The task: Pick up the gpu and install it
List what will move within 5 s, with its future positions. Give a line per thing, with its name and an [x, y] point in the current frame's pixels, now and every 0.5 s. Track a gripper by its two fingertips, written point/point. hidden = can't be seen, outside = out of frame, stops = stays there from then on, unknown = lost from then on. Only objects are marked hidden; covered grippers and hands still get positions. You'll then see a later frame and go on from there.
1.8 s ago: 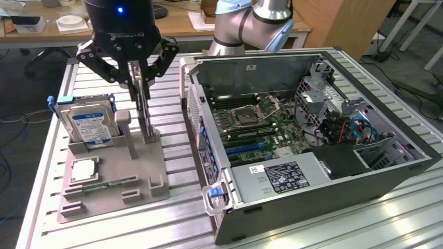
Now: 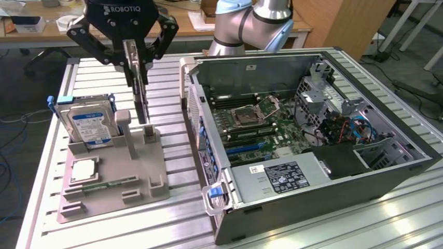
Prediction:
black graphics card: [138, 86] [138, 83] [137, 79] [141, 78] [147, 77] [153, 77] [158, 77] [162, 77] [165, 77] [169, 76] [173, 76]
gripper: [144, 86]/[133, 87] [143, 81]/[132, 82] [142, 79]/[131, 80] [145, 78]/[133, 80] [151, 78]/[140, 79] [157, 77]/[146, 79] [161, 77]/[150, 78] [165, 77]/[155, 78] [168, 76]/[157, 78] [171, 76]/[160, 77] [174, 76]/[163, 77]

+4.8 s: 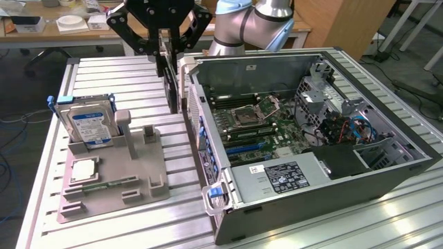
black graphics card: [171, 76] [175, 76] [179, 76] [182, 76] [185, 76] [189, 75] [192, 75] [195, 75] [197, 75] [200, 75] [202, 75]
gripper: [172, 76]/[162, 77] [176, 76]/[165, 77] [180, 75]/[170, 77] [184, 75]/[174, 76] [188, 75]/[178, 76] [190, 74]/[180, 76] [192, 74]/[182, 76] [194, 74]/[185, 76] [196, 74]/[187, 75] [198, 74]/[188, 75] [200, 73]/[190, 75]

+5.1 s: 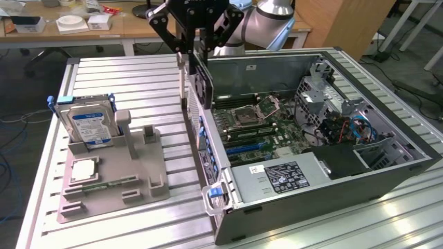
black graphics card: [203, 75] [205, 75] [208, 75] [211, 75] [214, 75] [216, 75] [217, 75] [218, 75] [218, 75] [219, 75] [223, 75]
gripper: [201, 73]/[191, 75] [203, 73]/[193, 75] [205, 73]/[195, 75] [207, 73]/[198, 74] [210, 73]/[200, 74] [213, 72]/[204, 74] [214, 72]/[205, 74] [215, 73]/[205, 74] [216, 73]/[207, 74] [219, 72]/[210, 73] [222, 72]/[213, 73]

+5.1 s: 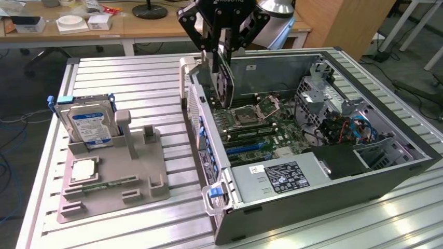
black graphics card: [224, 75] [227, 74] [230, 74] [233, 74] [236, 74] [239, 73] [242, 73] [246, 73] [249, 73] [253, 72] [256, 72]
gripper: [223, 72]/[214, 73] [226, 72]/[217, 73] [229, 72]/[220, 72] [232, 71]/[222, 72] [235, 71]/[226, 72] [238, 71]/[229, 72] [241, 71]/[232, 71] [244, 70]/[235, 71] [248, 70]/[239, 71] [251, 70]/[242, 71] [254, 70]/[246, 70]

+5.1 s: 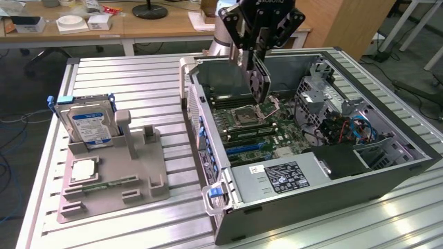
black graphics card: [257, 72] [261, 71] [264, 71] [268, 71] [271, 71] [275, 71] [278, 71] [282, 71] [285, 70] [288, 70] [292, 70]
gripper: [255, 69]/[246, 70] [259, 69]/[250, 70] [262, 69]/[253, 70] [265, 69]/[257, 69] [269, 68]/[260, 69] [273, 68]/[264, 69] [276, 68]/[268, 68] [279, 67]/[270, 68] [282, 67]/[273, 68] [285, 67]/[277, 68] [290, 67]/[282, 67]

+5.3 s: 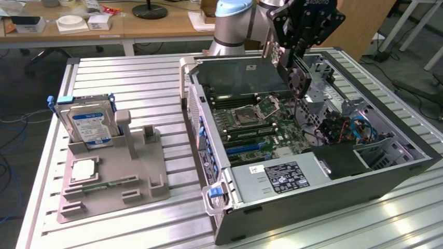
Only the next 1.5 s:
black graphics card: [295, 69] [300, 69] [304, 68] [308, 68]
gripper: [293, 66]/[285, 67] [297, 66]/[290, 67] [302, 66]/[294, 66] [305, 65]/[298, 66]

